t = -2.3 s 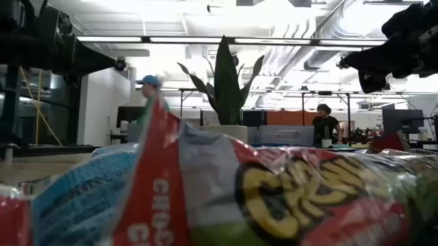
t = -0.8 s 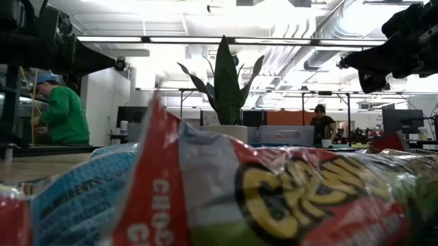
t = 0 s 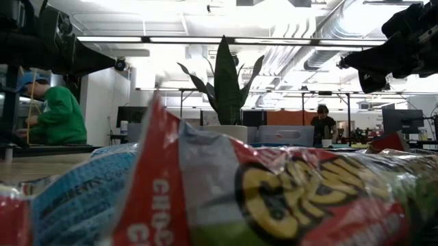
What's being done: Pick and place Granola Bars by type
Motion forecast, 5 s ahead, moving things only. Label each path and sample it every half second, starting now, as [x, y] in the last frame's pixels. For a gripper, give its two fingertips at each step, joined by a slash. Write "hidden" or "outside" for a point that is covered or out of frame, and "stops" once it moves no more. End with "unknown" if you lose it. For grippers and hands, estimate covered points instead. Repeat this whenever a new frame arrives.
right gripper: [342, 62]/[344, 59] [342, 62]/[344, 59] [343, 57]/[346, 54] [350, 35]/[353, 32] outside outside outside outside outside [340, 106]/[437, 90] [329, 158]/[437, 157]

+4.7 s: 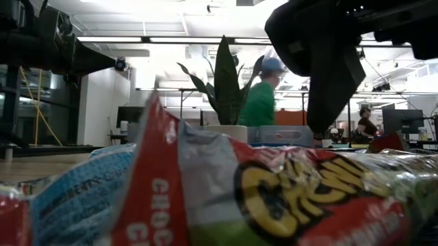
red Chewy granola bar: [284, 195] [284, 195] [290, 196] [303, 196] [326, 193] [376, 126] hidden hidden hidden hidden hidden
right gripper: [317, 133]/[437, 126] [337, 174]/[437, 178] [349, 187]/[437, 197] [363, 195]/[437, 208] [382, 195]/[437, 208] [383, 120]/[437, 126] outside outside outside outside outside

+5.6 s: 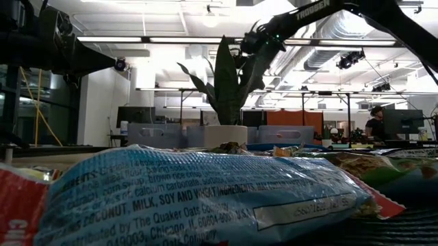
right gripper: [231, 98]/[235, 98] [230, 106]/[237, 107] [230, 115]/[239, 116] [229, 120]/[241, 121] outside outside outside outside outside [206, 66]/[211, 67] [215, 69]/[232, 50]

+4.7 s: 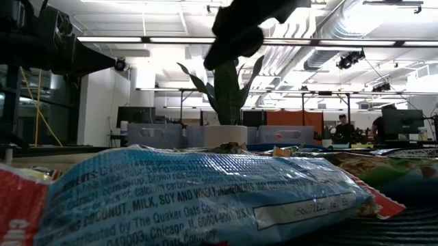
blue and red granola bar: [193, 199] [193, 199] [193, 199] [194, 198] [196, 196] [199, 193] [198, 126] hidden hidden hidden hidden
right gripper: [206, 66]/[211, 67] [221, 81]/[259, 55] [233, 140]/[333, 120] [238, 189]/[309, 219] [245, 195]/[298, 218] [252, 200]/[287, 217] [255, 137]/[287, 148] outside outside outside outside

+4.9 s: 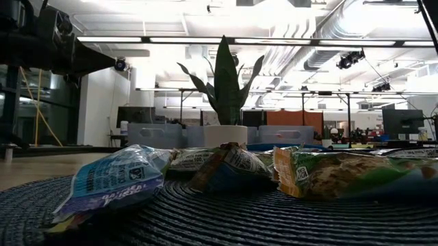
blue and red granola bar: hidden [231, 56] [230, 92] [227, 112] [226, 118] hidden hidden hidden hidden hidden hidden
right gripper: outside [233, 55]/[237, 57] [234, 91]/[238, 93] [231, 112]/[236, 113] [228, 113]/[238, 115] [228, 87]/[238, 89] [232, 51]/[237, 58] [247, 34]/[250, 39] [272, 42]/[278, 53] [281, 56]/[290, 76] [271, 75]/[277, 102]

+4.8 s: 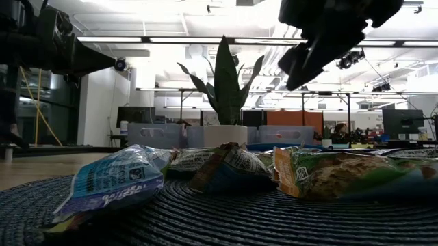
green and orange granola bar: [192, 157] [192, 157] [192, 157] [192, 157] [192, 157] [192, 157] [192, 156] [186, 143] [158, 96] [160, 51] [199, 48]
right gripper: [279, 65]/[289, 89] [256, 88]/[258, 117] [227, 105]/[226, 131] [211, 119]/[209, 147] [211, 133]/[212, 151] [211, 146]/[216, 156] [211, 153]/[217, 157] [204, 142]/[208, 145] [174, 98]/[179, 102] [170, 54]/[175, 57] [204, 49]/[208, 52]

